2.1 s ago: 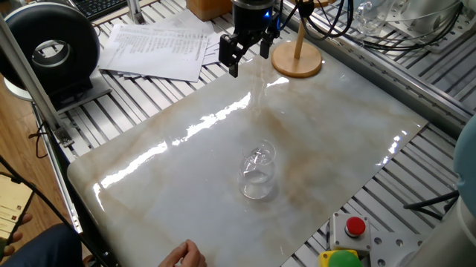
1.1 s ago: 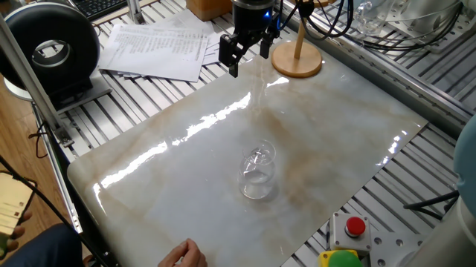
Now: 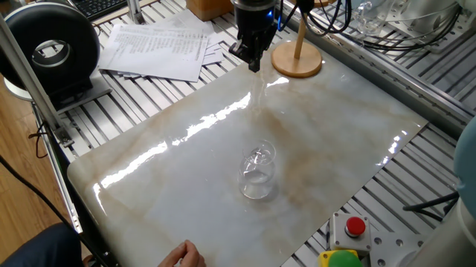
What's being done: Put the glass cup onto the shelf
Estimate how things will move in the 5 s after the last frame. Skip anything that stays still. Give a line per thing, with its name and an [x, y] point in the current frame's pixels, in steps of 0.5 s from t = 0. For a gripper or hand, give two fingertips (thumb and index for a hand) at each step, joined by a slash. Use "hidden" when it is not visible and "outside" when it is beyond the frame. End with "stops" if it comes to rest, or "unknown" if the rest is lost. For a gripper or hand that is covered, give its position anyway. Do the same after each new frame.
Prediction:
clear stemmed glass cup: [257, 171] [257, 171] [257, 171] [247, 146] [225, 106] [225, 104] [226, 105] [222, 116] [219, 128] [227, 121] [224, 89]
hand on the left: outside outside outside outside outside [142, 156]/[144, 139] [205, 134]/[195, 104] [217, 134]/[211, 101] [201, 147]/[205, 118] [203, 147]/[210, 131] [201, 147]/[206, 131]
hand on the right: [183, 244]/[187, 241] [182, 243]/[187, 240] [202, 210]/[235, 211] [228, 156]/[262, 149] [206, 132]/[228, 123] [188, 147]/[193, 143] [197, 144]/[204, 141] [198, 139]/[221, 135] [198, 134]/[240, 131] [205, 127]/[248, 127] [202, 98]/[246, 96]
gripper: [253, 71]/[254, 70] [256, 77]/[256, 76] [249, 86]/[250, 86] [239, 98]/[239, 97] [240, 94]/[240, 94] [235, 77]/[235, 77] [230, 77]/[230, 77] [230, 82]/[230, 81] [219, 81]/[234, 56] [213, 75]/[226, 52] [211, 83]/[225, 59]

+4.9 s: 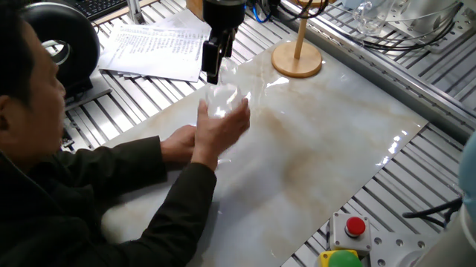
clear stemmed glass cup: [224, 92] [225, 79] [226, 79] [228, 79] [228, 79] [226, 81] [225, 85] [226, 87] [226, 87] [227, 85] [229, 79]
hand on the right: [202, 101]/[245, 99] [203, 88]/[247, 84] [204, 87]/[248, 84] [205, 87]/[250, 84] [205, 87]/[249, 84] [203, 88]/[247, 84] [203, 92]/[246, 89] [205, 94]/[247, 91] [205, 95]/[248, 91] [205, 97]/[251, 92] [207, 114]/[243, 113]
gripper: [211, 82]/[225, 58] [213, 85]/[226, 61] [215, 85]/[227, 62] [216, 85]/[228, 63] [216, 84]/[228, 62] [216, 84]/[228, 62] [217, 83]/[229, 61] [219, 81]/[230, 61] [220, 78]/[229, 62] [224, 72]/[225, 71] [227, 69]/[227, 69]

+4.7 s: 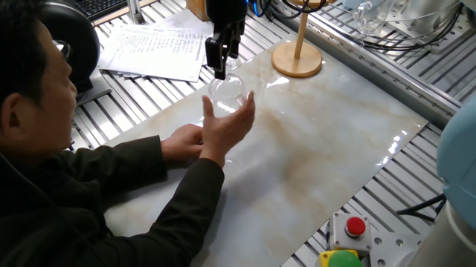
clear stemmed glass cup: [228, 85] [230, 75] [233, 64] [227, 59] [220, 53] [230, 38] [242, 29] [242, 37] [244, 36] [248, 30] [251, 24]
hand on the left: [205, 148]/[209, 133] [207, 155]/[214, 142] [208, 160]/[225, 147] [205, 158]/[226, 153] [202, 158]/[216, 161] [203, 158]/[217, 161] [205, 157]/[221, 163] [206, 157]/[222, 164] [207, 156]/[225, 158] [208, 154]/[227, 147] [209, 152]/[229, 137]
hand on the right: [205, 97]/[251, 93] [208, 126]/[237, 127] [207, 148]/[226, 148] [186, 146]/[206, 137] [174, 146]/[187, 137] [176, 145]/[190, 137] [178, 145]/[191, 137] [178, 145]/[191, 138] [182, 145]/[199, 138] [187, 146]/[212, 137] [192, 147]/[224, 137]
gripper: [225, 71]/[225, 71] [227, 68]/[228, 67] [233, 51]/[233, 51] [230, 42]/[230, 42] [219, 37]/[219, 37] [231, 19]/[231, 19] [246, 7]/[246, 7] [247, 18]/[247, 18] [244, 24]/[244, 24] [244, 21]/[244, 21] [251, 6]/[251, 5]

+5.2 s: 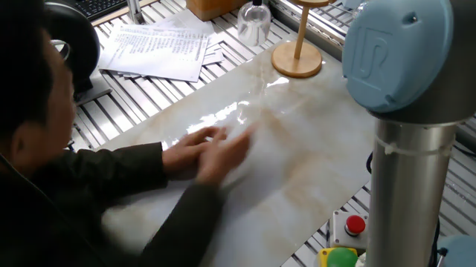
clear stemmed glass cup: [254, 20] [264, 12] [271, 7] [272, 9] [271, 12] [271, 19] [271, 23] [272, 27] [273, 28] stops
wooden cup rack: [302, 28] [302, 28] [303, 29] [300, 50] [289, 64] stops
hand on the left: [210, 147]/[225, 131] outside outside outside [210, 162]/[219, 155] [202, 165]/[208, 150] [204, 156]/[213, 143] stops
hand on the right: [222, 132]/[254, 126] [285, 42]/[306, 41] [297, 29]/[309, 26] [295, 54]/[307, 52] [283, 69]/[295, 67] [226, 119]/[239, 116] [209, 141]/[216, 139] stops
gripper: [256, 1]/[256, 1] outside outside outside outside outside [273, 5]/[273, 4] [275, 8]/[275, 8] [277, 9]/[277, 9] stops

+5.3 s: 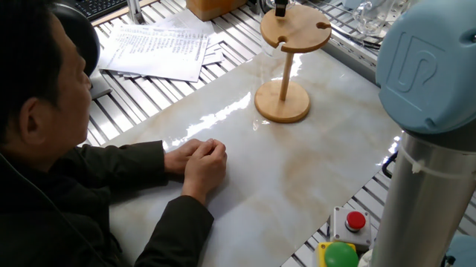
gripper: [280, 12]/[280, 11] [280, 16]/[280, 16] [281, 17]/[282, 15] [281, 16]/[282, 13] [277, 20]/[280, 13] [275, 22]/[279, 11] [274, 22]/[278, 9] [274, 22]/[278, 8] [274, 23]/[278, 8] [275, 22]/[279, 5] [277, 18]/[280, 1]

